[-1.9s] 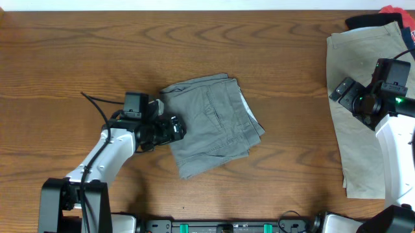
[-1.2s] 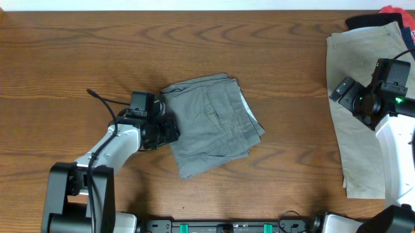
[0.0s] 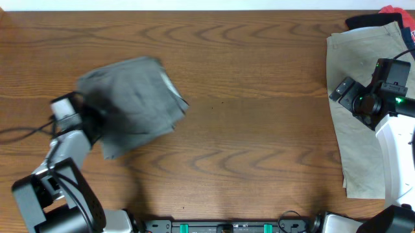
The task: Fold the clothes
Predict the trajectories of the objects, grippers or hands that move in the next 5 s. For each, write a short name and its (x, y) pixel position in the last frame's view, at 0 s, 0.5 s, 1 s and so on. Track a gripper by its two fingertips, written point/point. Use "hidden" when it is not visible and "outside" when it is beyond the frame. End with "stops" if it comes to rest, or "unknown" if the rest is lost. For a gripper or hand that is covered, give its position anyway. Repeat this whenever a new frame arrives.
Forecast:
folded gray shorts: (130, 104) (112, 95) (120, 79) (118, 73) (109, 74) (100, 75) (102, 59) (103, 48) (103, 45) stops
left gripper: (104, 116)/(106, 118) (98, 114)/(100, 117) (116, 103)/(118, 105) (111, 102)/(114, 104) (106, 102)/(108, 104) (101, 103)/(103, 105) (105, 87)/(108, 89) (105, 75)/(107, 77) (104, 72)/(107, 74) (105, 70)/(108, 71) (106, 68)/(109, 70)

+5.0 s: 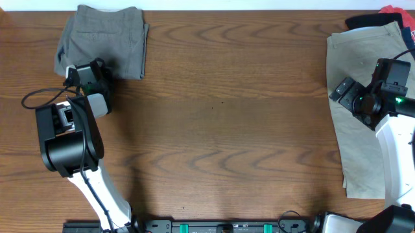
left gripper: (106, 69)/(109, 71) (105, 67)/(109, 67) (101, 66)/(109, 67) (98, 72)/(109, 75) (103, 93)/(114, 95) (121, 127)/(132, 129) (133, 142)/(148, 138) (137, 147)/(154, 143) (131, 143)/(166, 146) (129, 134)/(166, 141) (117, 131)/(153, 133)

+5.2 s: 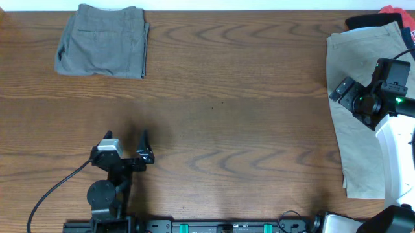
left gripper: (110, 131)/(145, 129) (102, 134)/(137, 127) stops
right gripper: (333, 97)/(362, 119) (333, 97)/(362, 119) (333, 97)/(362, 119) (333, 97)/(362, 119) (344, 101)/(377, 122) (355, 105)/(392, 125) (357, 120)/(397, 137) (337, 133)/(375, 144) (316, 134)/(350, 138) (306, 129)/(341, 129) (300, 130)/(337, 127)

